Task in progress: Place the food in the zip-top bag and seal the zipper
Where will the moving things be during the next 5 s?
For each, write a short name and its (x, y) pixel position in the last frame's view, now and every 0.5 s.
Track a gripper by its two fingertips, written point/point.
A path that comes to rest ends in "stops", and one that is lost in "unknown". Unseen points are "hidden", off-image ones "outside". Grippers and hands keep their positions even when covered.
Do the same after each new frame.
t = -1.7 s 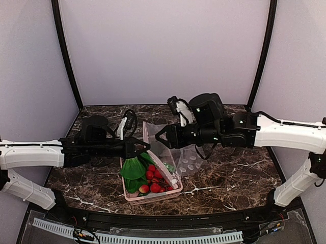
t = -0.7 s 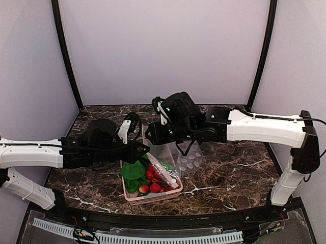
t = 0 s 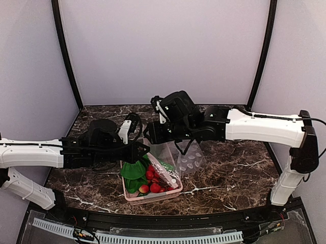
clear zip-top bag: (175, 154) (175, 155) (176, 155) (178, 157) (180, 159) (181, 158) (182, 158) (182, 157) (181, 157) (179, 156) (178, 156)
left gripper: (150, 149)/(150, 148) (150, 150)/(149, 148) (149, 152)/(149, 149) (147, 152)/(146, 148) (142, 143)/(142, 141) (149, 146)/(148, 143) (156, 149)/(154, 145) (156, 150)/(156, 148) stops
right gripper: (143, 135)/(144, 131) (142, 136)/(143, 132) (141, 139)/(142, 134) (145, 141)/(145, 139) (149, 139)/(150, 137) (150, 137)/(151, 135) (151, 136)/(151, 134) (152, 137)/(153, 134) (155, 145)/(156, 141) (160, 159)/(160, 155) (161, 159)/(162, 157)

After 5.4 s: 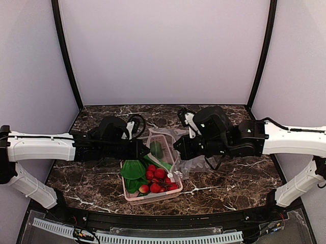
clear zip-top bag: (183, 152) (192, 152) (192, 149) (193, 146) (192, 146) (191, 146) (191, 145) (191, 145) (191, 144) (189, 142) (187, 144)
bok choy: (133, 169) (133, 169) (133, 169) (133, 169) (134, 169) (134, 167) (135, 166) (132, 161) (129, 155) (136, 159) (150, 160)
left gripper: (150, 151)/(150, 149) (159, 150)/(159, 148) (163, 152)/(160, 146) (142, 164)/(141, 157) (146, 167)/(145, 160) (145, 166)/(144, 159) (141, 167)/(140, 162) (135, 161)/(134, 157) (129, 153)/(128, 150) (137, 159)/(136, 156) (150, 160)/(148, 156)
right gripper: (173, 146)/(174, 144) (180, 143)/(180, 141) (184, 144)/(184, 142) (181, 144)/(182, 142) (180, 145)/(181, 143) (179, 145)/(180, 142) (179, 144)/(180, 142) (179, 143)/(180, 141) (179, 141)/(180, 139) (176, 139)/(177, 137) (174, 141)/(174, 139)

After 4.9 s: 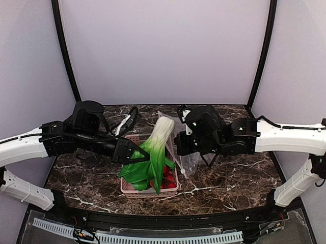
clear zip-top bag: (187, 143) (185, 144) (176, 148) (172, 151) (173, 155) (174, 158) (174, 159) (173, 158) (171, 157) (166, 155) (158, 151)
bok choy: (150, 159) (151, 166) (150, 169) (150, 167) (151, 168) (151, 170) (151, 169) (152, 168) (154, 162) (155, 157) (154, 154)
left gripper: (150, 159)/(148, 155) (151, 166)/(150, 162) (151, 168)/(149, 165) (151, 165)/(150, 162) (148, 165)/(144, 157) (143, 167)/(136, 154) (141, 179)/(136, 171) (142, 180)/(140, 176) (147, 171)/(145, 168) (150, 164)/(148, 160) (149, 157)/(147, 153)
right gripper: (174, 141)/(174, 139) (173, 141)/(174, 139) (165, 147)/(165, 146) (158, 161)/(158, 159) (158, 162)/(159, 160) (159, 160)/(160, 158) (158, 159)/(158, 157) (158, 159)/(158, 157) (155, 159)/(155, 157) (154, 157)/(154, 155) (156, 154)/(156, 152)

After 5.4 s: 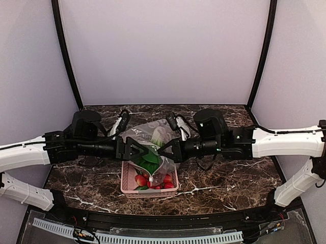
clear zip-top bag: (153, 148) (158, 144) (171, 123) (187, 138) stops
bok choy: (153, 152) (155, 150) (172, 137) (190, 151) (189, 152) (189, 152) (188, 153) (187, 153) (187, 154) (188, 153) (190, 152)
long light-green gourd: hidden (157, 157) (157, 157) (157, 157) (157, 157) (157, 158) (156, 159) (156, 161) (150, 145) (141, 153) (136, 166)
green bell pepper: hidden hidden (157, 147) (157, 147) (157, 147) (158, 148) (159, 148) (159, 148) (164, 148) stops
bunch of red tomatoes: (155, 177) (155, 177) (155, 177) (155, 177) (155, 177) (154, 177) (151, 177) (149, 177) (142, 174) stops
left gripper: (148, 152)/(147, 148) (137, 144)/(136, 141) (137, 139)/(135, 135) (142, 151)/(142, 146) (150, 157)/(146, 149) (152, 157)/(148, 149) (152, 155)/(150, 149) (152, 154)/(151, 149) (151, 135)/(150, 132) (148, 143)/(146, 140) (145, 160)/(143, 150)
right gripper: (157, 152)/(158, 150) (161, 139)/(161, 137) (184, 106)/(184, 104) (192, 119)/(193, 117) (192, 121)/(193, 119) (192, 122)/(193, 120) (191, 124)/(191, 122) (189, 125)/(190, 123) (189, 125)/(190, 123) (190, 124)/(191, 122) (191, 123)/(192, 121)

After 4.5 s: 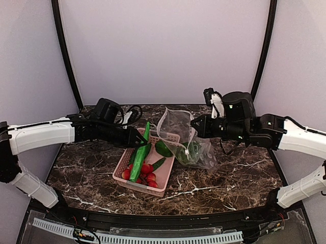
clear zip-top bag: (186, 139) (187, 139) (186, 140) (186, 141) (185, 141) (186, 141) (189, 134) (187, 144) (186, 146) (182, 151) (179, 156)
bok choy: (188, 153) (190, 152) (189, 153) (188, 154) (187, 155) (187, 154) (190, 147) (188, 153) (187, 155) (185, 160) (183, 166)
long light-green gourd: (140, 154) (136, 166) (137, 166) (138, 166) (138, 166) (138, 164) (134, 146) (143, 143) (145, 157) (150, 161) (159, 162)
left gripper: (148, 143)/(146, 141) (145, 161)/(143, 150) (141, 166)/(139, 158) (139, 174)/(136, 165) (139, 179)/(136, 172) (137, 177)/(135, 173) (133, 161)/(131, 157) (141, 158)/(139, 155) (141, 171)/(139, 167) (145, 171)/(142, 165) (151, 165)/(148, 155)
right gripper: (191, 124)/(191, 121) (191, 123)/(192, 121) (190, 124)/(190, 122) (189, 125)/(189, 123) (188, 126)/(189, 124) (189, 126)/(189, 124) (193, 117)/(194, 115) (183, 128)/(184, 126) (180, 131)/(180, 129) (173, 140)/(173, 138) (166, 148)/(166, 146)

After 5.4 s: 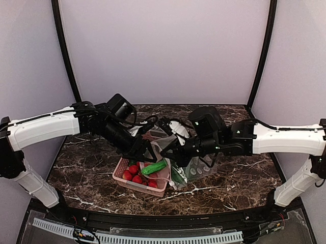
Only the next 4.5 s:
clear zip-top bag: (177, 161) (180, 154) (185, 144) (188, 142) (191, 141) stops
bok choy: (182, 170) (185, 163) (187, 155) (189, 155) stops
long light-green gourd: (166, 162) (175, 156) (186, 149) (190, 149) (193, 149) stops
green bell pepper: (165, 148) (165, 148) (165, 148) (165, 148) (165, 148) (165, 148) (165, 148) (165, 148) (161, 143) (157, 138)
left gripper: (156, 161)/(152, 147) (144, 164)/(140, 155) (137, 163)/(135, 156) (153, 154)/(151, 146) (166, 147)/(166, 138) (168, 149)/(168, 141) (168, 150)/(170, 143) (168, 150)/(170, 143) (165, 145)/(165, 139) (160, 139)/(159, 134)
right gripper: (160, 154)/(161, 152) (169, 143)/(169, 141) (184, 127)/(185, 125) (191, 127)/(192, 125) (197, 127)/(197, 125) stops

